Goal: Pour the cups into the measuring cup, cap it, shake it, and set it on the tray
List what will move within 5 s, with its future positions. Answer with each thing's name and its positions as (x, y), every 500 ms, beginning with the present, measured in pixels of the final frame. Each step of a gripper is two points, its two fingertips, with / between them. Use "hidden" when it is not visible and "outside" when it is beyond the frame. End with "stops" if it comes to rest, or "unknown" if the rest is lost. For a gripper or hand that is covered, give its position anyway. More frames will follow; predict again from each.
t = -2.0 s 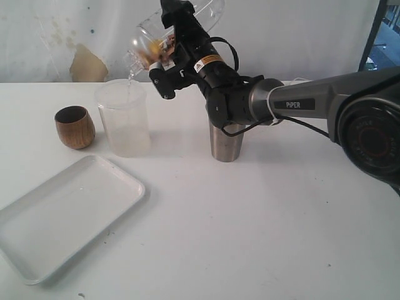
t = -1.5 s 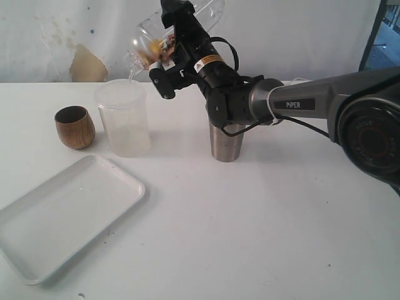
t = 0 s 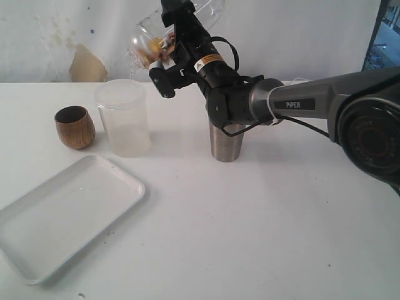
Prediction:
clear shaker-style measuring cup with lid: (174, 32) (173, 32) (173, 32) (180, 30) (217, 20) (252, 26) (222, 32) (191, 37) (142, 55) (97, 85) (63, 113)
right gripper: (168, 4)/(175, 38) (168, 4)/(175, 38) (168, 4)/(175, 38) (179, 4)/(182, 37) (226, 3)/(220, 27) (233, 19)/(256, 15) (196, 28)/(226, 22) (160, 37)/(195, 29) (105, 63)/(149, 53) (61, 104)/(113, 93) (31, 141)/(87, 129)

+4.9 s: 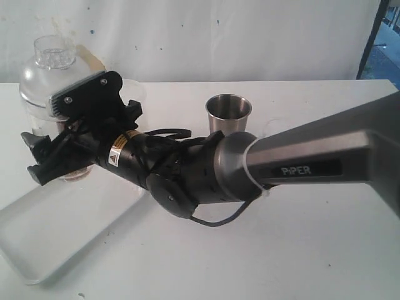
clear shaker-style measuring cup with lid: (61, 108) (74, 134) (74, 143) (76, 144) (74, 146) (74, 148) (78, 154) (82, 164) (85, 173) stops
right gripper: (26, 137)/(84, 125) (48, 158)/(97, 144) (49, 167)/(97, 152) (50, 166)/(98, 152) (50, 167)/(99, 152) (53, 167)/(102, 152) (58, 168)/(104, 152) (52, 142)/(99, 131) (50, 128)/(97, 119) (60, 161)/(100, 144) (59, 183)/(95, 158)

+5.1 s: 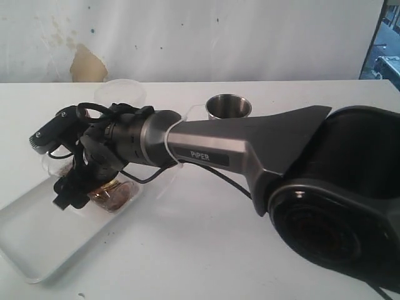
clear shaker-style measuring cup with lid: (82, 174) (50, 133) (41, 91) (40, 92) (39, 93) (39, 96) (39, 99) (46, 115) (55, 133) (61, 143) (64, 142)
right gripper: (59, 187)/(94, 161) (26, 155)/(77, 133) (21, 133)/(86, 103) (18, 136)/(83, 103) (18, 139)/(82, 103) (20, 147)/(83, 107) (22, 155)/(84, 112) (31, 164)/(87, 127) (42, 173)/(91, 145) (48, 177)/(94, 155) (49, 175)/(96, 154)
left gripper: outside outside outside outside outside outside outside outside outside (31, 108)/(29, 99) (31, 120)/(30, 110)

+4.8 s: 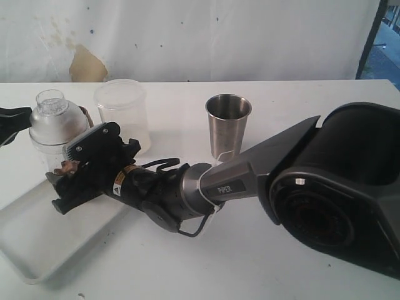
right gripper: (48, 175)/(95, 154) (50, 175)/(97, 154) (51, 174)/(99, 153) (57, 183)/(102, 153) (67, 187)/(105, 151) (80, 179)/(112, 142) (99, 154)/(131, 117) (228, 92)/(267, 82) outside outside outside

